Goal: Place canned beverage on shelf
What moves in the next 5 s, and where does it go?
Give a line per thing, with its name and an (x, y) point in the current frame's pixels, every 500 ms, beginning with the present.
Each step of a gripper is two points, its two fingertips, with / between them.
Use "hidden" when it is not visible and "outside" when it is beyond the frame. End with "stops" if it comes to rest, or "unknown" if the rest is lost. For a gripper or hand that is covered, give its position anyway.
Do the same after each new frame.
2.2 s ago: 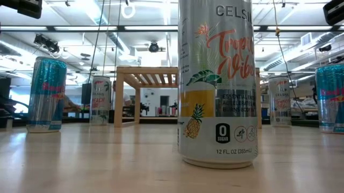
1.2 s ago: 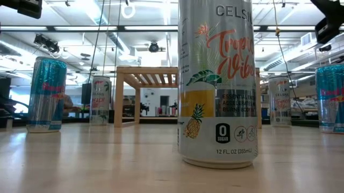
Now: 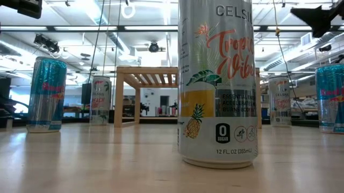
right gripper: (291, 10)/(301, 0) (284, 20)/(291, 2) outside outside outside outside outside outside outside outside (237, 28)/(244, 25)

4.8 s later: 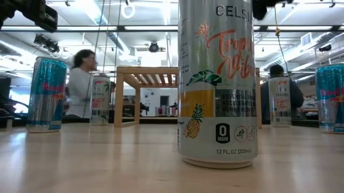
white Celsius can: (280, 101) (280, 101) (280, 101) (280, 101) (280, 101) (278, 101) (276, 101) (268, 90) (257, 63) hidden hidden
right gripper: (233, 19)/(238, 12) (245, 42)/(255, 45) (259, 53)/(274, 56) (264, 66)/(282, 67) (267, 78)/(288, 78) (267, 84)/(287, 82) (266, 88)/(285, 85) (261, 78)/(279, 75) (253, 52)/(269, 51) (240, 32)/(255, 32) (226, 28)/(239, 28)

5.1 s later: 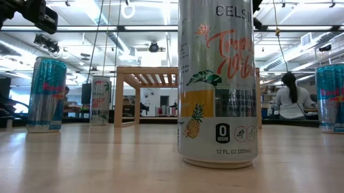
right gripper: (224, 28)/(237, 28) (219, 29)/(232, 29) (218, 29)/(232, 29) (218, 29)/(232, 29) (217, 29)/(233, 29) (215, 29)/(234, 29) (214, 28)/(236, 28) (215, 22)/(236, 22) (215, 16)/(237, 16) (216, 11)/(238, 11) outside

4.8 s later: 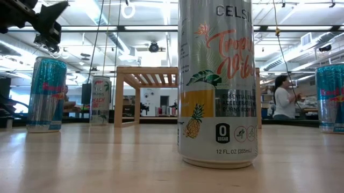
left gripper: (67, 2)/(69, 5) (71, 6)/(73, 9) (71, 6)/(73, 10) (70, 7)/(71, 11) (72, 9)/(73, 13) (74, 12)/(75, 15) (75, 13)/(76, 17) (76, 14)/(77, 18) (76, 29)/(75, 31) (76, 46)/(72, 48) (77, 53)/(72, 54)

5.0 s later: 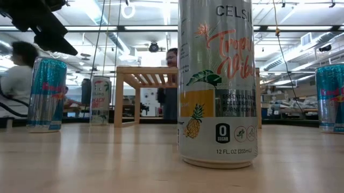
blue Red Bull can: (47, 95) (47, 95) (47, 95) (47, 95) (47, 95) (47, 95) (47, 95) (47, 95) (88, 43) (114, 31) (141, 20)
left gripper: (77, 53)/(72, 54) (67, 62)/(61, 65) (65, 62)/(60, 65) (61, 61)/(59, 64) (55, 66)/(59, 64) (52, 76)/(54, 75) (52, 77)/(52, 76) (52, 77)/(48, 76) (87, 25)/(74, 27) (113, 15)/(100, 17) (139, 5)/(126, 8)

